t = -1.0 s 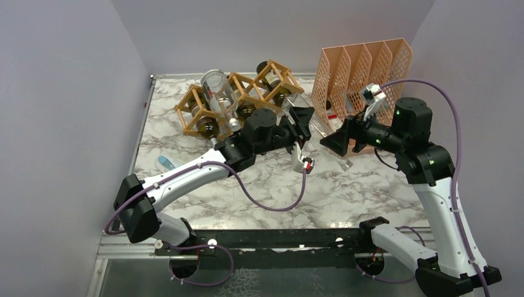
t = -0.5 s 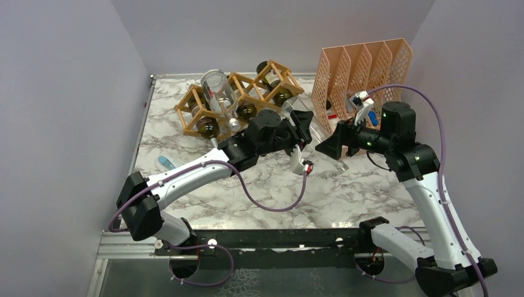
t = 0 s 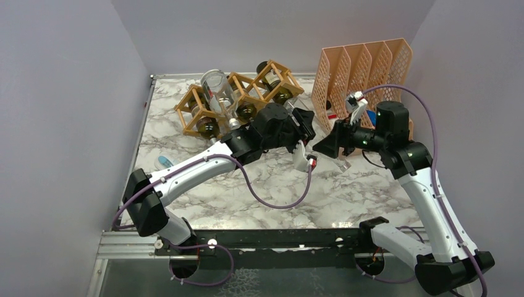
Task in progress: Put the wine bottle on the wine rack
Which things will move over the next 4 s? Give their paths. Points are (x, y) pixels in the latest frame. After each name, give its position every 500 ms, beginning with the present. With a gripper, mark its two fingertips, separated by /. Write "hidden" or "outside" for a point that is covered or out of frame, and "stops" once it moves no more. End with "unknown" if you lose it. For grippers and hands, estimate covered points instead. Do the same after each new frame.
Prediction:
clear glass wine bottle: (314, 129) (317, 125) (319, 106) (300, 92) (270, 84) (265, 85) (261, 85) stops
robot's left gripper: (313, 115)/(305, 127) (312, 108)/(303, 131) (285, 91)/(299, 119) (205, 90)/(238, 96) (199, 130)/(229, 130) (211, 149)/(238, 152) (210, 152)/(236, 156) (207, 146)/(234, 152) (198, 134)/(227, 141)
robot's right gripper: (314, 146)/(324, 141) (318, 139)/(328, 136) (318, 121)/(329, 119) (302, 105)/(312, 104) (267, 93)/(279, 92) (257, 92)/(269, 92) (257, 93)/(271, 94) (258, 91)/(276, 91) (293, 114)/(316, 113)

